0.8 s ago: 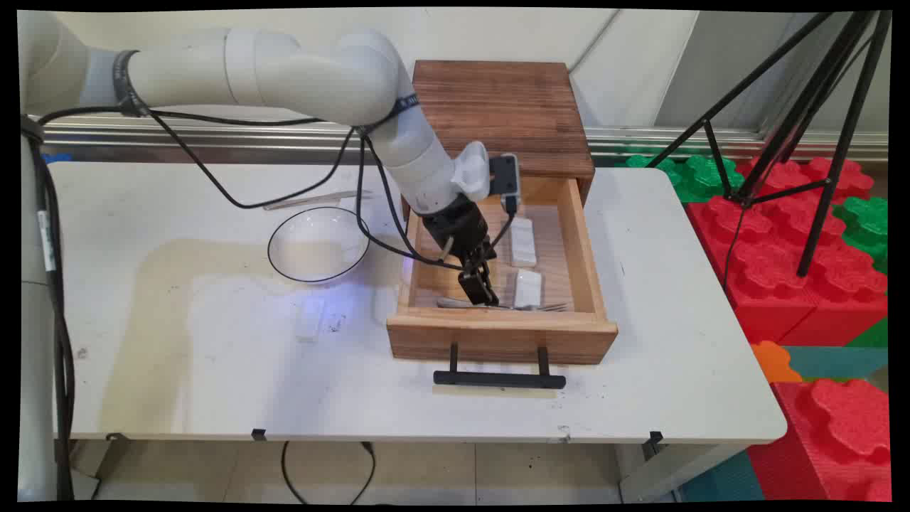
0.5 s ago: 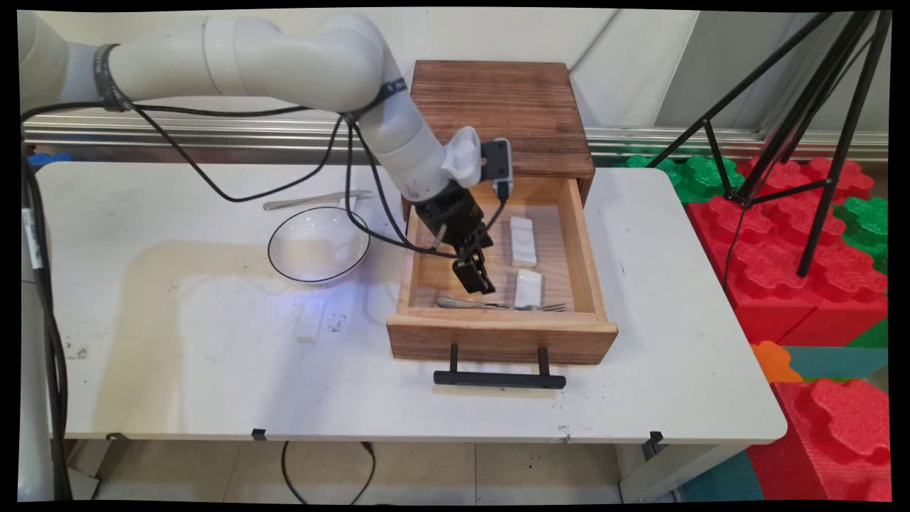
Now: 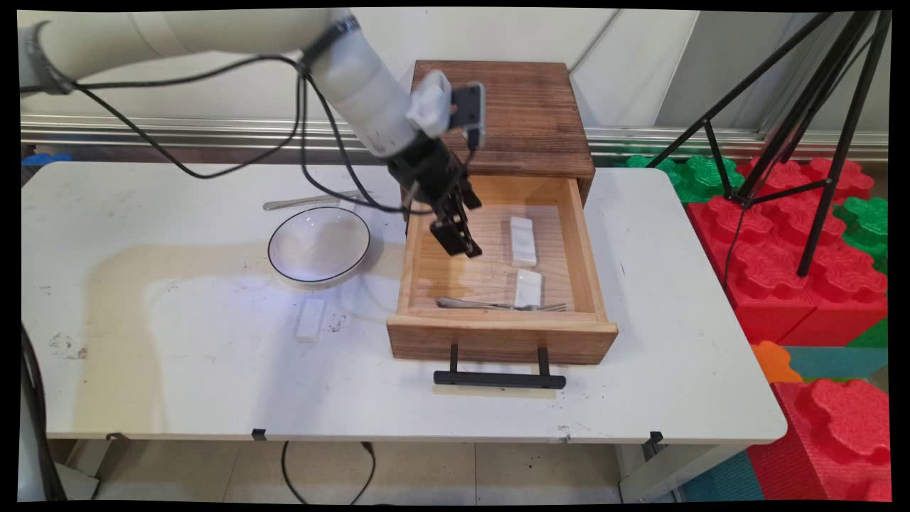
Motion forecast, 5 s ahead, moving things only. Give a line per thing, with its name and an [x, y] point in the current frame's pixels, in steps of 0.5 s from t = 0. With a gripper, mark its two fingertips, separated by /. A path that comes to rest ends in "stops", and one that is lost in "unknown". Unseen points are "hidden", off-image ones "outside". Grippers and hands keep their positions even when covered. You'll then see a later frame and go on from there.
black robot gripper: [475, 256]/[471, 239] [442, 220]/[436, 203] [375, 185]/[370, 170] [333, 159]/[331, 145] [321, 155]/[318, 141] [319, 172]/[316, 158] [316, 188]/[314, 175] [316, 199]/[315, 186] [318, 204]/[316, 193] [318, 202]/[317, 194] [318, 190]/[316, 182]

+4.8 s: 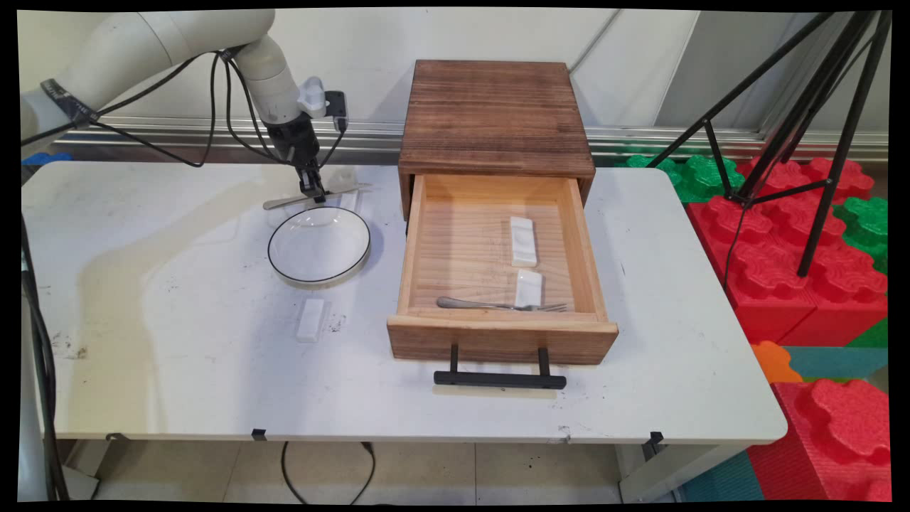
silver table knife: [316, 195] [314, 167] [313, 140] [321, 119] [370, 125] [419, 130] [461, 141] [493, 160] [504, 183] [501, 204] [498, 219]
black robot gripper: [318, 201]/[317, 193] [316, 173]/[315, 165] [314, 146]/[312, 138] [323, 125]/[320, 116] [371, 132]/[368, 123] [419, 139]/[416, 129] [460, 151]/[458, 140] [491, 170]/[489, 158] [503, 192]/[500, 181] [501, 211]/[499, 201] [499, 226]/[496, 216]

